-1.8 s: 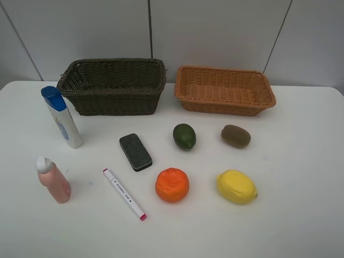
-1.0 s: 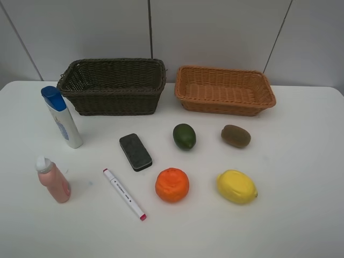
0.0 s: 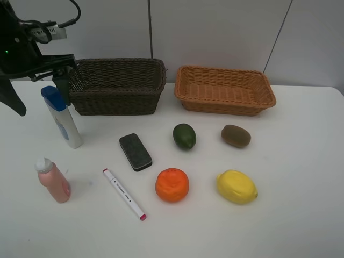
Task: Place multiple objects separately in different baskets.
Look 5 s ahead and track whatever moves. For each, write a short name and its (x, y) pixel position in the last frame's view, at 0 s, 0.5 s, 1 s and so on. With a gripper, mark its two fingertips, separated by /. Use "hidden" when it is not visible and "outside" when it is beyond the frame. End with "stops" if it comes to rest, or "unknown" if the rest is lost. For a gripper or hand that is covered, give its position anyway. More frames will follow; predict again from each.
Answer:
white shampoo bottle with blue cap: (62, 118) (62, 118) (62, 114) (63, 68) (65, 29) (92, 76) (101, 84) (111, 87) (121, 90) (128, 92) (128, 92)
left gripper: (24, 116)/(69, 105) (34, 127)/(75, 119) (43, 123)/(79, 115) (47, 75)/(74, 70) (52, 34)/(70, 31) (76, 74)/(98, 73) (67, 58)/(98, 52) (43, 105)/(75, 96) (18, 152)/(52, 140) (0, 183)/(42, 171) (15, 190)/(61, 179)

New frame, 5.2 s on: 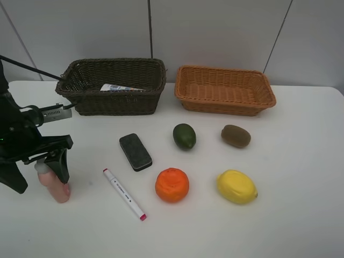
pink bottle with white cap: (54, 181) (47, 182) (53, 117) (82, 50) (94, 87) (83, 90) hidden hidden hidden hidden hidden
white marker with pink ends: (125, 195) (125, 195) (125, 195) (125, 195) (125, 195) (125, 195) (125, 195) (125, 195) (125, 195) (119, 200) (117, 177)
left gripper: (21, 193)/(66, 183) (33, 190)/(53, 185) (41, 125)/(60, 121) (72, 54)/(90, 49) (79, 76)/(108, 69) (75, 79)/(112, 68) (66, 143)/(114, 137) (76, 184)/(123, 180) (96, 198)/(136, 193) (108, 202)/(126, 200) (112, 178)/(122, 176)

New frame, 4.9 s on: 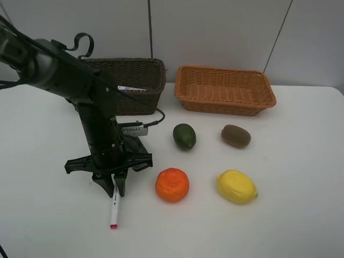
white marker with pink ends: (116, 196) (121, 78) (116, 44) (118, 82) (118, 84) hidden hidden hidden hidden hidden hidden
left gripper: (111, 198)/(122, 196) (115, 74)/(124, 72) (106, 34)/(118, 32) (91, 62)/(120, 58) (91, 91)/(125, 87) (101, 128)/(137, 125) (114, 149)/(149, 144) (121, 151)/(154, 144) (120, 155)/(151, 148) (121, 157)/(151, 152) (123, 157)/(151, 153)

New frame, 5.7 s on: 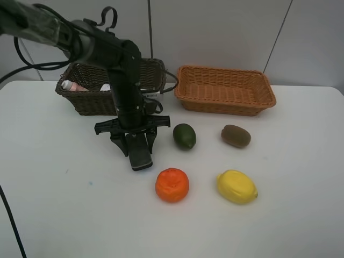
black board eraser: (139, 152) (141, 62) (111, 79) (107, 83) stops
left gripper: (126, 156)/(151, 154) (132, 64)/(153, 60) (101, 64)/(129, 59) (77, 60)/(109, 60) outside outside outside outside outside outside outside

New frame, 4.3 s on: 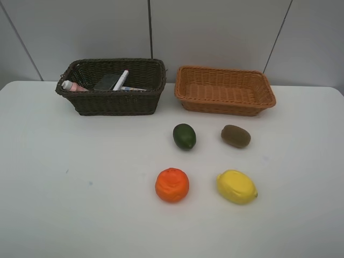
brown kiwi: (236, 136) (236, 136) (236, 136) (236, 136) (236, 136) (236, 136) (236, 136) (237, 134) (240, 117) (248, 68) (250, 83)
right gripper: outside outside outside (281, 130)/(313, 124) (252, 137)/(266, 123) (241, 143)/(251, 126) (231, 148)/(243, 130) (229, 144)/(240, 130) (231, 128)/(244, 114) (237, 74)/(253, 66) (235, 82)/(259, 79)

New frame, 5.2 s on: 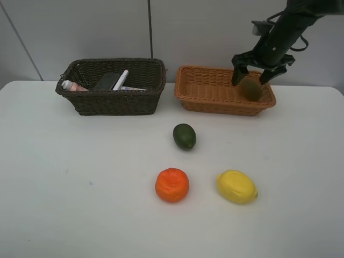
dark green avocado: (184, 137) (184, 137) (184, 137) (183, 137) (185, 139) (189, 126) (212, 89) (236, 86) (228, 84) (224, 84) (222, 85)
right gripper: (234, 85)/(262, 84) (201, 118)/(233, 119) (183, 134)/(214, 127) (167, 149)/(196, 136) (170, 155)/(195, 141) (177, 140)/(197, 127) (199, 97)/(223, 89) (227, 92)/(254, 86) (238, 98)/(269, 93) (243, 138)/(270, 132) (243, 202)/(261, 191)

